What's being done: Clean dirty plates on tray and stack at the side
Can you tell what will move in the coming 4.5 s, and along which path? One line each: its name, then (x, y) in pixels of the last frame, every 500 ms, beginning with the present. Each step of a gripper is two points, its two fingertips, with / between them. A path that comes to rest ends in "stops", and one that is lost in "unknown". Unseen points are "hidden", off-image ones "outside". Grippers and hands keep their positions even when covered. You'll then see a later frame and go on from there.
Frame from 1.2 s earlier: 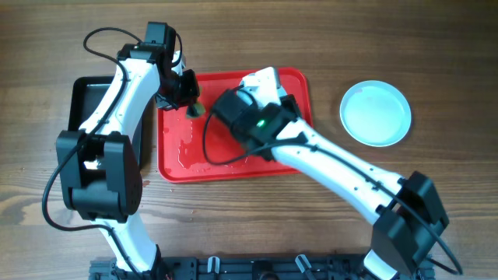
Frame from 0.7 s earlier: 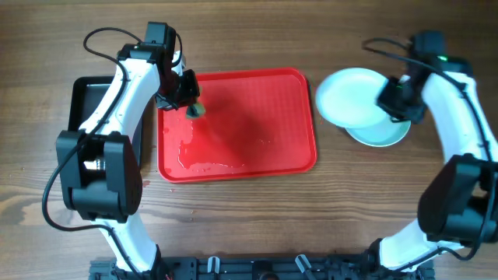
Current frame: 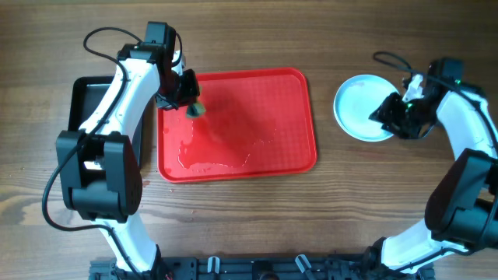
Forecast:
green and yellow sponge: (195, 110) (174, 111) (110, 122) (115, 130) stops
robot's left gripper: (194, 101)/(194, 101) (172, 100)/(172, 100) (101, 126)/(113, 117) (64, 109)/(101, 82) (66, 110)/(102, 82) (67, 110)/(103, 82) (67, 110)/(103, 82) (68, 128)/(116, 105) (111, 149)/(152, 141) (120, 151)/(161, 145)
robot's right gripper: (370, 118)/(381, 126) (293, 95)/(308, 96) (286, 100)/(303, 100) (319, 75)/(361, 73) (370, 66)/(430, 58) (338, 146)/(381, 135) (333, 151)/(374, 138) stops

